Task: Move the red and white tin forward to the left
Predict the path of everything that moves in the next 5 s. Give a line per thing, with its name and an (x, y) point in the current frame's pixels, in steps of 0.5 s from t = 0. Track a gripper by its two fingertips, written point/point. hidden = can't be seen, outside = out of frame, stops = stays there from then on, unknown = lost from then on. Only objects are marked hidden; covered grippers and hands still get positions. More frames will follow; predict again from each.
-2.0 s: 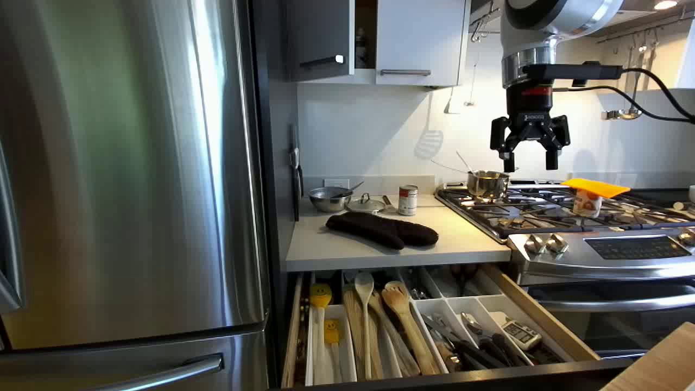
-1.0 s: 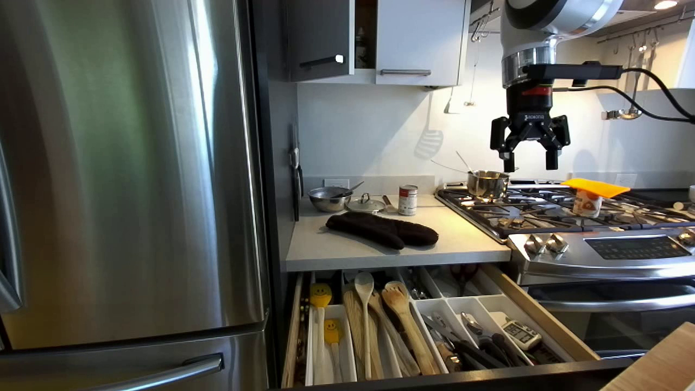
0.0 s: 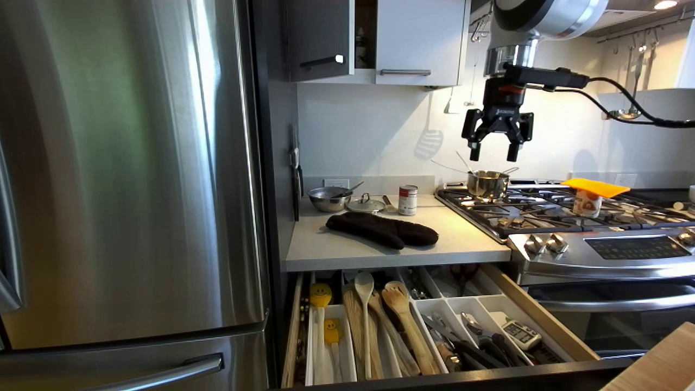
gripper: (511, 162)/(477, 162) (466, 170)/(437, 169) (451, 177)/(425, 176) (450, 175)/(424, 174) (445, 172)/(419, 171) (429, 179)/(405, 179) (425, 191)/(402, 190) (422, 193)/(400, 192) stops

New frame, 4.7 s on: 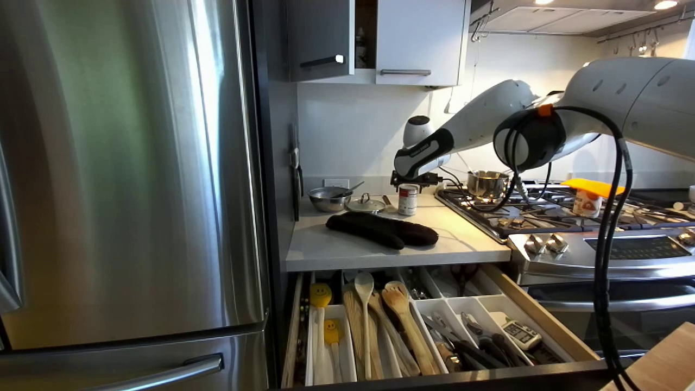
red and white tin: (407, 200) (408, 200) (402, 193) (396, 185) (388, 178) (388, 179) (389, 178) (391, 176) (393, 175) (381, 179) (363, 187)
gripper: (419, 192)/(398, 192) (418, 193)/(400, 193) (417, 193)/(399, 193) (411, 184)/(394, 183) (396, 170)/(380, 171) (394, 171)/(380, 173) (393, 168)/(382, 171) (393, 163)/(386, 168) (395, 164)/(388, 169) (387, 167)/(381, 173) (357, 173)/(352, 179)

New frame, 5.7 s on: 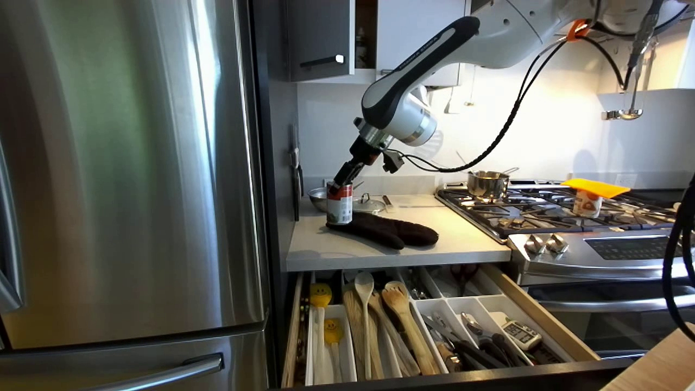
red and white tin: (340, 203) (332, 210) (327, 215) (319, 222) stops
gripper: (340, 190)/(332, 195) (334, 198)/(323, 203) (331, 203)/(318, 209) (323, 209)/(309, 215) (322, 211)/(307, 216) (320, 212)/(304, 218) (319, 204)/(301, 212) (319, 202)/(301, 208) (337, 195)/(321, 201) (376, 192)/(362, 195) (428, 194)/(412, 198)

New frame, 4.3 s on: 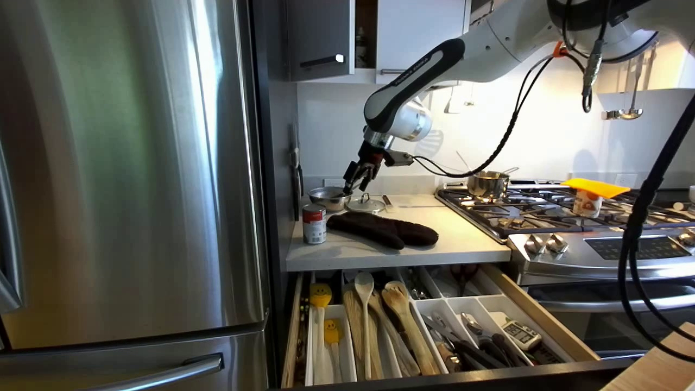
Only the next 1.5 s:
gripper: (359, 191)/(345, 195) (410, 194)/(395, 197) (461, 191)/(442, 194) (476, 173)/(453, 177)

